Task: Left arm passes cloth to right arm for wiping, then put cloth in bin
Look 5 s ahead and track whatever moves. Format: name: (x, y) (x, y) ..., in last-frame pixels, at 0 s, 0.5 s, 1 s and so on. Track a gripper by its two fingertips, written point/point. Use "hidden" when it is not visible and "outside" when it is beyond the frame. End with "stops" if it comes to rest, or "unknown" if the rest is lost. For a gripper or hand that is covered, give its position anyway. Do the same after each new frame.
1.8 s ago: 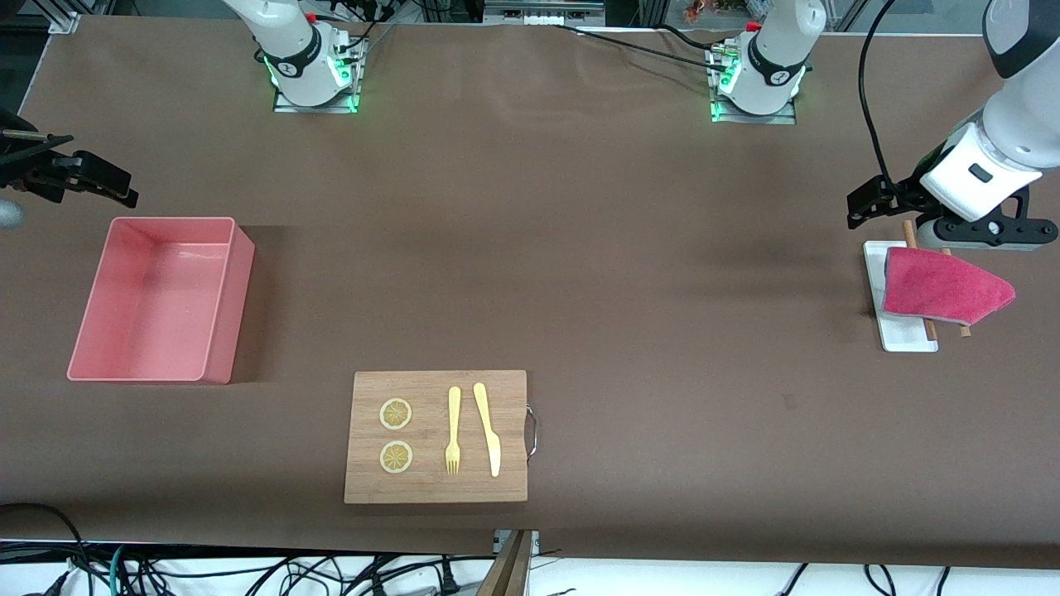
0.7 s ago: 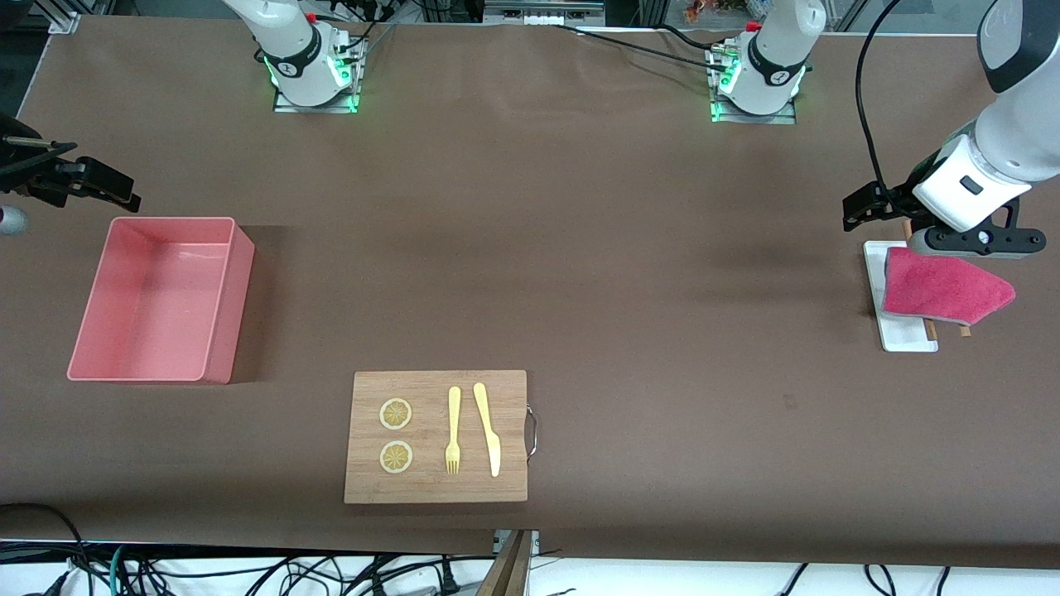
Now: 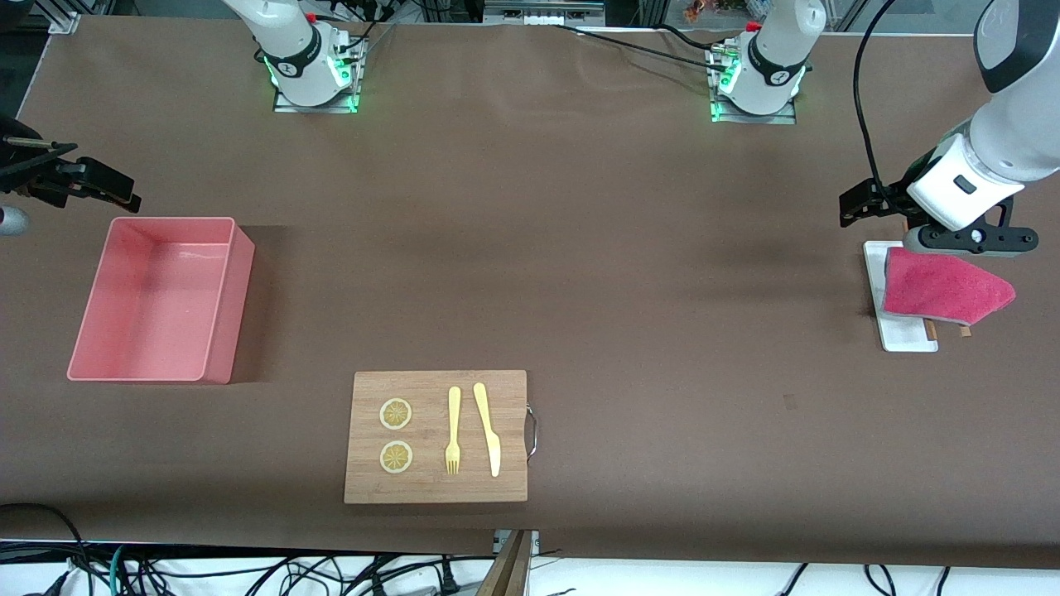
pink cloth: (946, 286) (946, 286) (946, 286) (946, 286) (946, 286) (946, 286) (946, 286) (946, 286) (946, 286) (940, 293) (846, 297)
robot's left gripper: (843, 220)/(905, 223) (843, 220)/(905, 223) (820, 204)/(881, 209) (824, 253)/(876, 273) (844, 291)/(881, 325) (865, 310)/(890, 349) (879, 298)/(899, 336) (879, 297)/(888, 317) (887, 299)/(887, 300) (868, 299)/(868, 299) (805, 278)/(805, 279)
robot's right gripper: (67, 202)/(135, 206) (67, 202)/(134, 206) (67, 202)/(134, 206) (66, 202)/(134, 207) (63, 204)/(131, 209) (64, 205)/(132, 210) (63, 206)/(132, 211) (71, 218)/(138, 223) (86, 230)/(151, 235) (127, 230)/(187, 243) (165, 230)/(218, 247)

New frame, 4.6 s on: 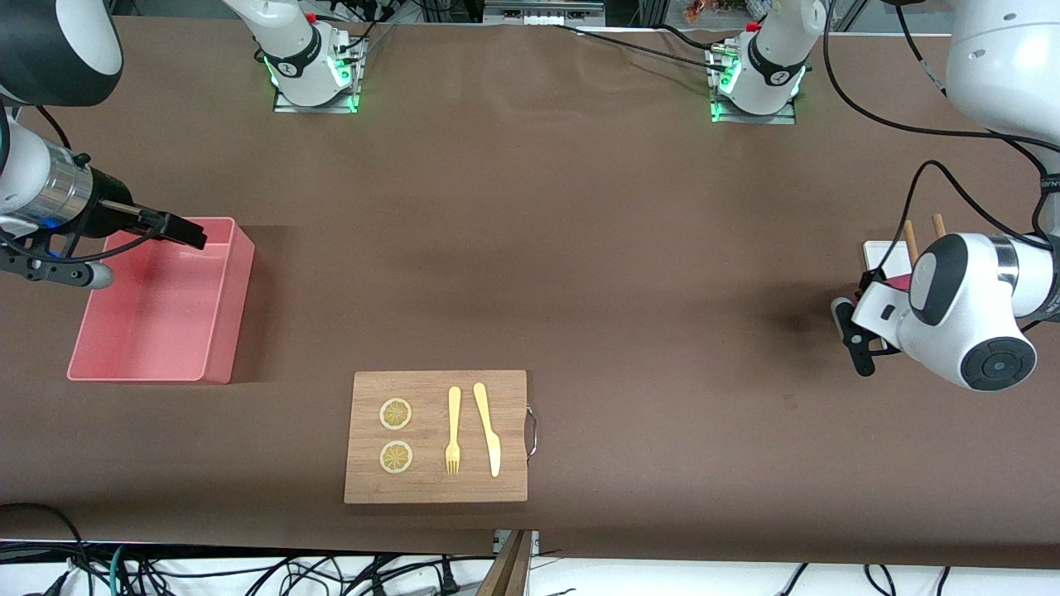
pink cloth: (937, 296) (809, 297) (680, 297) (557, 298) (538, 297) (489, 290) (500, 293) (500, 291) (496, 296) stops
robot's left gripper: (861, 293)/(861, 294) (776, 275)/(776, 276) (652, 258)/(652, 258) (563, 252)/(564, 253) (499, 252)/(500, 252) (465, 245)/(466, 245) (467, 248)/(468, 249) (469, 250)/(470, 250) (470, 251)/(470, 252) (469, 251)/(473, 253) (461, 245)/(495, 266)
robot's right gripper: (143, 229)/(201, 242) (177, 233)/(227, 252) (260, 255)/(300, 282) (338, 271)/(373, 303) (390, 290)/(420, 325) (420, 291)/(449, 326) (438, 286)/(466, 320) (455, 286)/(476, 309) (466, 298)/(467, 298) stops

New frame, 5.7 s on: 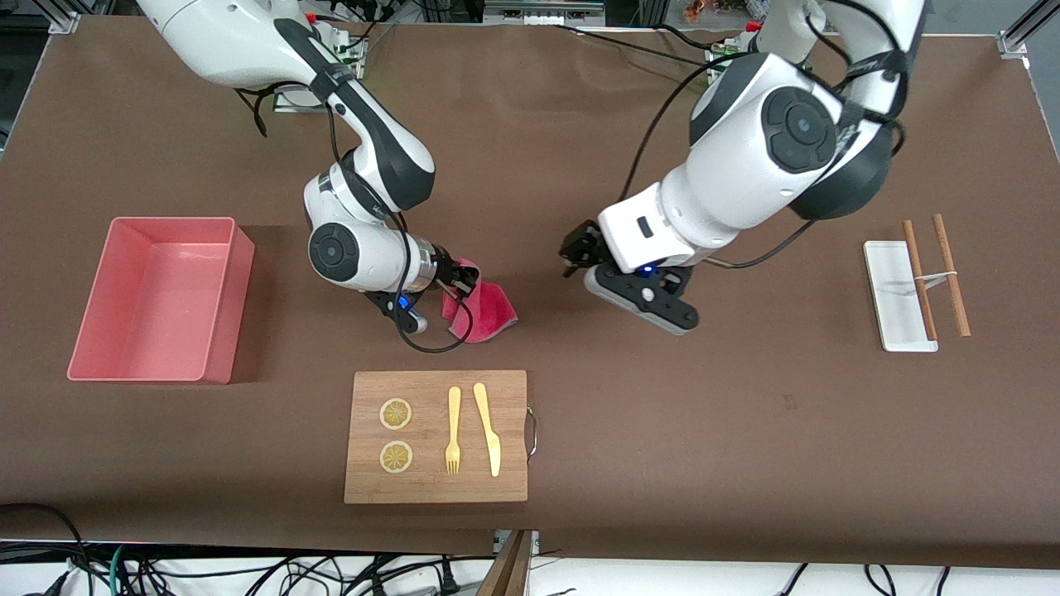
pink cloth: (479, 308) (467, 308) (405, 305) (344, 306) (332, 310) (368, 310) (435, 310) (461, 305) (422, 305) (354, 315) (301, 310)
robot's left gripper: (572, 271)/(627, 300) (647, 283)/(709, 307) (754, 297)/(824, 311) (828, 279)/(903, 285) (835, 270)/(904, 273) (842, 219)/(908, 220) (838, 216)/(903, 217) (863, 223)/(928, 221) stops
robot's right gripper: (466, 273)/(466, 273) (422, 286)/(423, 287) (345, 302)/(346, 302) (270, 302)/(271, 302) (298, 301)/(299, 301) (378, 300)/(379, 300) (464, 292)/(465, 292) (488, 289)/(489, 289) (383, 307)/(384, 307) (291, 312)/(292, 313) (244, 293)/(244, 293)

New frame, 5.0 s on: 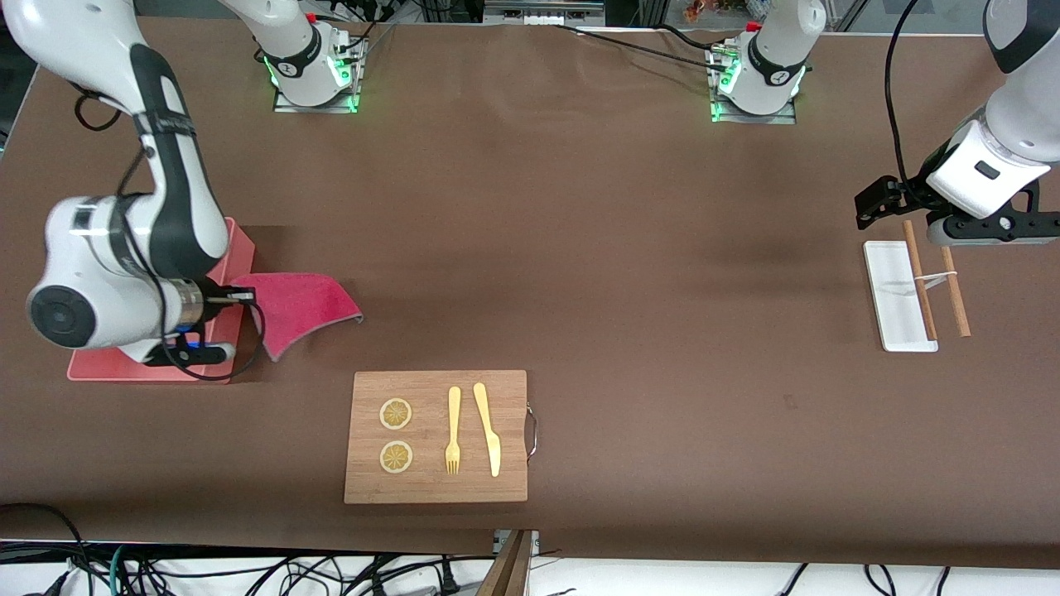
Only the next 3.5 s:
pink cloth: (300, 310) (202, 261) (183, 268) (167, 277) (169, 279) (171, 292) stops
robot's right gripper: (243, 293)/(243, 293) (132, 241)/(133, 241) (38, 221)/(39, 221) (103, 267)/(104, 266) (151, 295)/(153, 295) (91, 293)/(128, 288) (48, 254)/(108, 253) (39, 221)/(107, 217)

